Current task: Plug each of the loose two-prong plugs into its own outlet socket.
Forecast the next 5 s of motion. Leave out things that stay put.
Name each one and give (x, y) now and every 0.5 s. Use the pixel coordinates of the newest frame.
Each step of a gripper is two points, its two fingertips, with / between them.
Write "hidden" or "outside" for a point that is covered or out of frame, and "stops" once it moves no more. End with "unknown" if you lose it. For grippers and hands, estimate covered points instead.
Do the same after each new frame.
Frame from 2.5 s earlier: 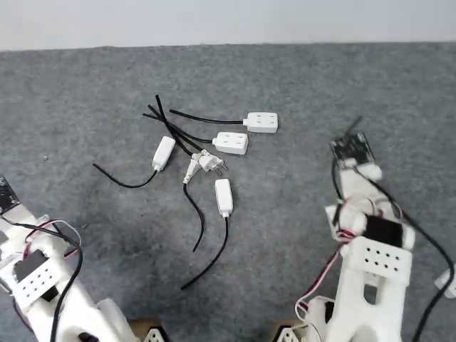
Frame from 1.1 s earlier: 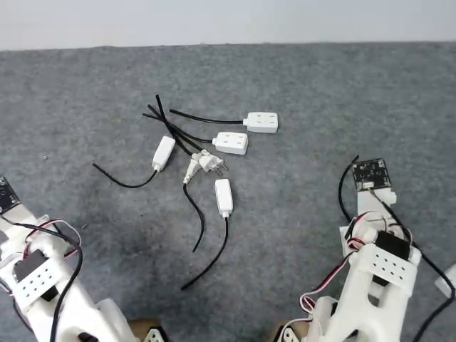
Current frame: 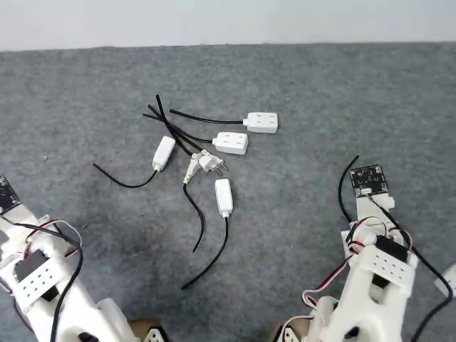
white plug with black cord: (351, 205) (355, 204) (358, 204) (358, 205) (360, 205) (361, 205) (361, 205) (361, 205) (361, 205) (361, 205) (353, 212)
left gripper: (41, 248)/(51, 241) (42, 247)/(52, 240) (43, 247)/(53, 239) (43, 247)/(53, 239) (43, 247)/(53, 239) (44, 248)/(54, 241) (44, 248)/(54, 241) (44, 248)/(54, 241) (44, 248)/(54, 241) (44, 248)/(54, 241) (71, 232)/(83, 227)
right gripper: (358, 241)/(371, 236) (359, 239)/(374, 233) (361, 238)/(378, 232) (364, 239)/(382, 232) (368, 238)/(387, 231) (378, 230)/(397, 225) (368, 226)/(388, 220) (362, 235)/(381, 227) (365, 241)/(380, 231) (366, 240)/(378, 232) (356, 246)/(368, 240)

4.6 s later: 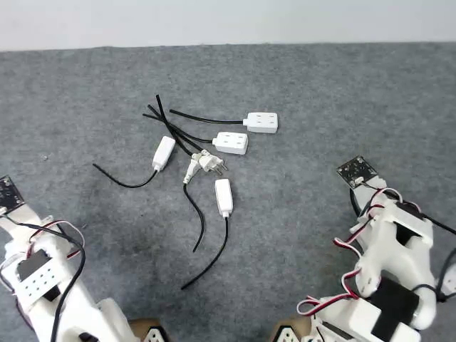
white plug with black cord: (361, 204) (350, 214) (339, 224) stops
white socket with black cord: (217, 224) (217, 224) (217, 224) (217, 224) (216, 224) (201, 226) (197, 227) stops
left gripper: (44, 248)/(54, 241) (80, 226)/(93, 222) (116, 204)/(132, 203) (173, 198)/(188, 199) (228, 194)/(240, 197) (207, 193)/(217, 194) (197, 192)/(208, 193) (199, 192)/(212, 195) (198, 194)/(222, 201) (196, 191)/(223, 198) (189, 189)/(217, 195)
right gripper: (366, 239)/(378, 232) (353, 249)/(365, 243) (340, 258)/(352, 254) stops

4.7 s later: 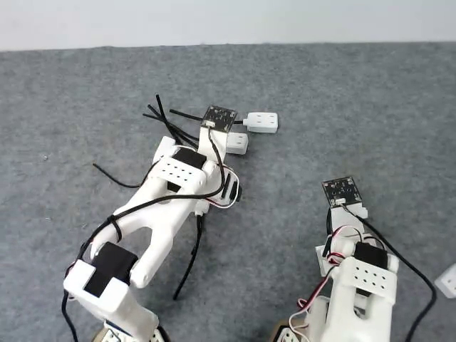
white plug with black cord: (338, 225) (338, 225) (338, 225) (338, 225) (338, 225) (338, 225) (338, 225) (338, 225) (323, 219) (252, 187) (218, 175)
white socket with black cord: (196, 227) (196, 227) (196, 227) (210, 230) (225, 228) (241, 226) stops
left gripper: (195, 190)/(224, 197) (186, 188)/(214, 194) (189, 196)/(212, 200) (207, 199)/(228, 204) (220, 200)/(240, 202) (231, 199)/(251, 198) (229, 197)/(257, 196) (182, 198)/(205, 199) (142, 224)/(162, 225) (155, 217)/(172, 227) (172, 225)/(184, 239)
right gripper: (337, 259)/(349, 255) (337, 259)/(349, 255) (337, 259)/(349, 255) (337, 259)/(349, 255) (337, 259)/(349, 255) (337, 259)/(349, 255) (337, 259)/(349, 255) (337, 259)/(349, 255) (313, 249)/(326, 244) (261, 223)/(273, 214) (236, 213)/(246, 203)

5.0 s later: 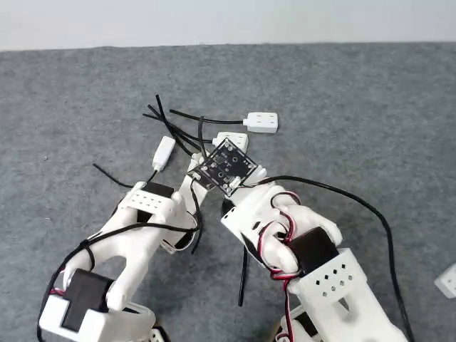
white plug with black cord: (218, 175) (205, 184) (229, 180) (244, 172) (247, 166) (247, 158) (248, 157) (250, 162) (254, 165) (252, 161) (250, 158)
left gripper: (172, 225)/(184, 239) (175, 233)/(187, 247) (175, 240)/(187, 252) (161, 235)/(174, 243) (155, 232)/(170, 240) stops
right gripper: (236, 213)/(246, 203) (224, 218)/(234, 207) (225, 218)/(234, 207) (233, 209)/(243, 200) (235, 203)/(245, 194) (237, 198)/(247, 190) (238, 198)/(248, 190) (237, 200)/(247, 192) (236, 201)/(247, 193) (234, 200)/(246, 194) (249, 202)/(262, 197)

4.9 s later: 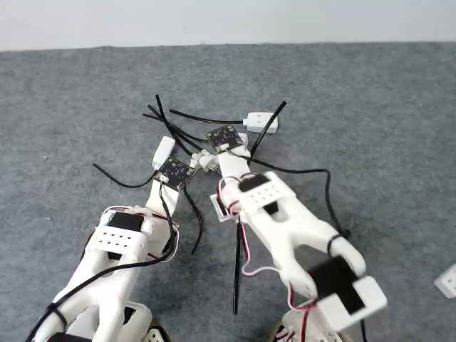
white plug with black cord: (250, 158) hidden hidden hidden hidden hidden hidden hidden (451, 251) stops
white socket with black cord: (238, 228) hidden hidden hidden hidden hidden hidden hidden (427, 279) stops
white socket with black cord: (209, 138) (209, 138) (209, 138) (209, 138) (209, 138) (211, 137) (214, 136) (217, 135) (223, 131) (233, 122) (243, 153)
left gripper: (155, 232)/(170, 240) (155, 232)/(170, 240) (155, 232)/(170, 240) (153, 232)/(168, 239) (150, 231)/(165, 238) (146, 230)/(162, 236) (143, 229)/(159, 234) (140, 228)/(156, 233) stops
right gripper: (232, 199)/(245, 194) (318, 214)/(331, 212) (403, 228)/(416, 231) (425, 220)/(439, 224) (403, 197)/(420, 201) (369, 180)/(387, 179) (316, 169)/(331, 161) (263, 158)/(274, 143) (232, 150)/(244, 132) (235, 144)/(253, 132) (242, 176)/(262, 167)

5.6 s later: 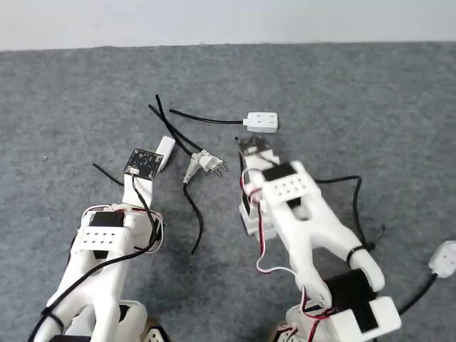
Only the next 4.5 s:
white plug with black cord: (194, 144) (194, 144) (194, 144) (194, 144) (183, 143) (179, 144) (184, 148) stops
white plug with black cord: (187, 145) (187, 145) (187, 145) (187, 145) (190, 145) (195, 144) (209, 135) (220, 135) (192, 151) (171, 192)
left gripper: (138, 227)/(155, 232) (138, 227)/(155, 232) (138, 227)/(155, 232) (138, 227)/(155, 232) (138, 227)/(155, 232) (138, 227)/(155, 232) (138, 227)/(155, 232) (138, 223)/(155, 228) (141, 215)/(156, 223) (141, 219)/(155, 228)
right gripper: (253, 226)/(274, 219) (254, 229)/(279, 221) (242, 180)/(263, 170) (203, 170)/(219, 155) (204, 168)/(218, 156) (210, 164)/(219, 155) (224, 157)/(234, 147) (235, 160)/(245, 151) (218, 182)/(227, 172) (205, 222)/(213, 210)

